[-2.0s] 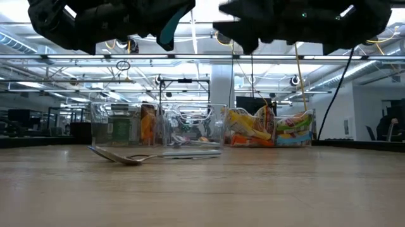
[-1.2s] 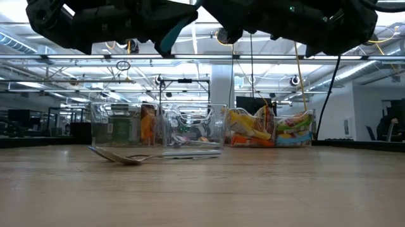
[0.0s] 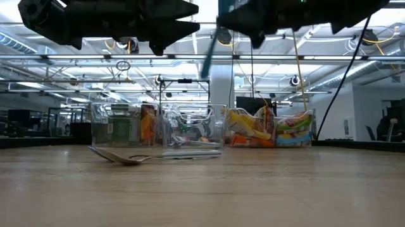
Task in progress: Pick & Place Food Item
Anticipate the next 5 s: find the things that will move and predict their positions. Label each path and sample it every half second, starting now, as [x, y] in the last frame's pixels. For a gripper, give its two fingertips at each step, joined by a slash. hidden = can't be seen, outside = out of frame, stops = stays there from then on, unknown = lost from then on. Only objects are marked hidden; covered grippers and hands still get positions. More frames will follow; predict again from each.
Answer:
teal plastic spoon: [216, 35] [225, 65] [228, 78] [226, 73] [212, 86] [195, 105] [192, 114] [187, 135] [185, 140] stops
robot's left gripper: [200, 24]/[198, 8] [220, 35]/[228, 27] [224, 56]/[233, 53] [227, 51]/[227, 50] [200, 39]/[200, 39] [193, 85]/[194, 85] [194, 97]/[194, 97] [185, 92]/[190, 96] [178, 65]/[184, 67] [119, 101]/[117, 87] [137, 104]/[132, 92]
robot's right gripper: [221, 23]/[221, 24] [230, 70]/[230, 71] [229, 73]/[230, 73] [229, 73]/[230, 74] [229, 73]/[232, 76] [228, 71]/[230, 75] [228, 71]/[230, 74] [228, 71]/[230, 74] [229, 73]/[231, 77] [228, 71]/[230, 75] [227, 69]/[229, 73]

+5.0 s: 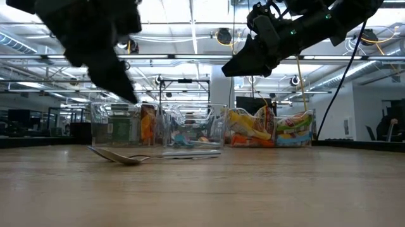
silver spoon with pale handle: [154, 156] [161, 156] [169, 155] [176, 155] [185, 143] [194, 131] [199, 122] [213, 119] [234, 92] [231, 48] [227, 39]
robot's left gripper: [137, 104]/[132, 92] [183, 107]/[183, 102] [186, 162]/[186, 169] [191, 165]/[187, 168] [205, 152]/[205, 152] [223, 124]/[223, 124] [221, 124]/[220, 125] [230, 59]/[232, 57] [196, 6]/outside [194, 11]/[197, 0] [191, 28]/[198, 12]
robot's right gripper: [227, 69]/[229, 73] [227, 70]/[229, 74] [228, 72]/[230, 75] [228, 72]/[230, 76] [244, 88]/[239, 95] [250, 124]/[245, 124] [248, 121]/[247, 122] [247, 124]/[247, 124] [259, 92]/[259, 92] [260, 57]/[261, 56] [255, 51]/[255, 51]

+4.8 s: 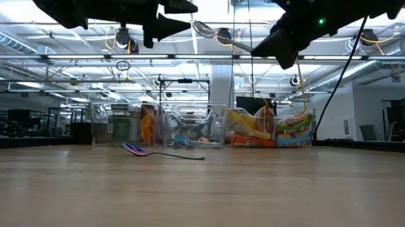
silver spoon with pale handle: [228, 41] [225, 37] [225, 31] [225, 31] [223, 32] [208, 42] [191, 77] [199, 115] [198, 123] [193, 139] [194, 140]
robot's left gripper: [191, 23]/[198, 8] [190, 29]/[197, 15] [190, 24]/[196, 11] [199, 23]/[206, 11] [202, 15]/[202, 14] [197, 9]/[197, 8] [188, 53]/[188, 53] [203, 90]/[203, 90] [198, 95]/[199, 95] [193, 82]/[199, 86] [182, 71]/[187, 61]
robot's right gripper: [255, 53]/[256, 52] [252, 50]/[253, 49] [250, 44]/[251, 44] [250, 44]/[251, 43] [249, 44]/[251, 43] [237, 56]/[242, 57] [235, 68]/[239, 70] stops

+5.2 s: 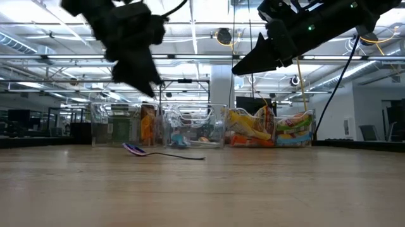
iridescent metal spoon: [161, 153] [161, 153] [161, 153] [161, 153] [175, 151] [192, 108] [199, 42] [195, 87] [201, 121] [200, 119] [200, 129]
robot's left gripper: [159, 94]/[164, 81] [116, 139]/[130, 130] [120, 150]/[134, 139] [123, 156]/[134, 148] [133, 149]/[134, 148] [163, 94]/[163, 94] [186, 23]/[186, 23] [188, 69]/[188, 70] [197, 101]/[197, 101] [202, 93]/[202, 96] [203, 75]/[205, 86]
robot's right gripper: [237, 70]/[241, 72] [235, 67]/[240, 70] [235, 67]/[239, 70] [235, 66]/[239, 69] [235, 66]/[239, 69] [236, 64]/[240, 67] [245, 55]/[248, 59] stops

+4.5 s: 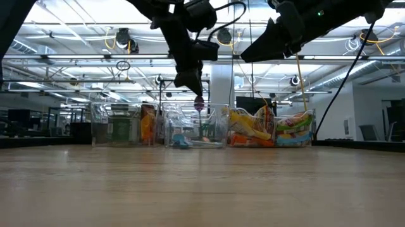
iridescent metal spoon: [200, 119] [200, 129] [200, 138] stops
robot's left gripper: [202, 93]/[202, 96] [203, 75]/[205, 86] [186, 30]/[180, 17] [112, 19]/[106, 6] [88, 32]/[80, 17] [95, 42]/[87, 28] [96, 41]/[88, 27] [100, 46]/[92, 32] [102, 54]/[88, 41] [104, 59]/[94, 46] [104, 56]/[93, 44]
robot's right gripper: [245, 56]/[248, 60] [245, 57]/[248, 60] [255, 66]/[256, 66] [294, 20]/[291, 25] [313, 5]/[305, 19] [309, 39]/[302, 50] [314, 35]/[305, 46] [312, 39]/[305, 50] [313, 37]/[305, 48] [312, 46]/[305, 56] [317, 76]/[309, 81]

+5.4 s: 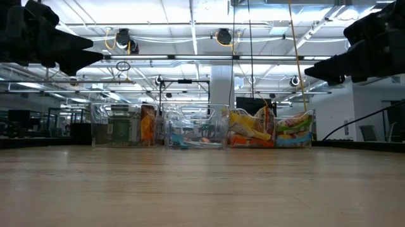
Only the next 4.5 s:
robot's right gripper: [317, 77]/[309, 82] [326, 74]/[314, 80] [334, 68]/[318, 75] stops

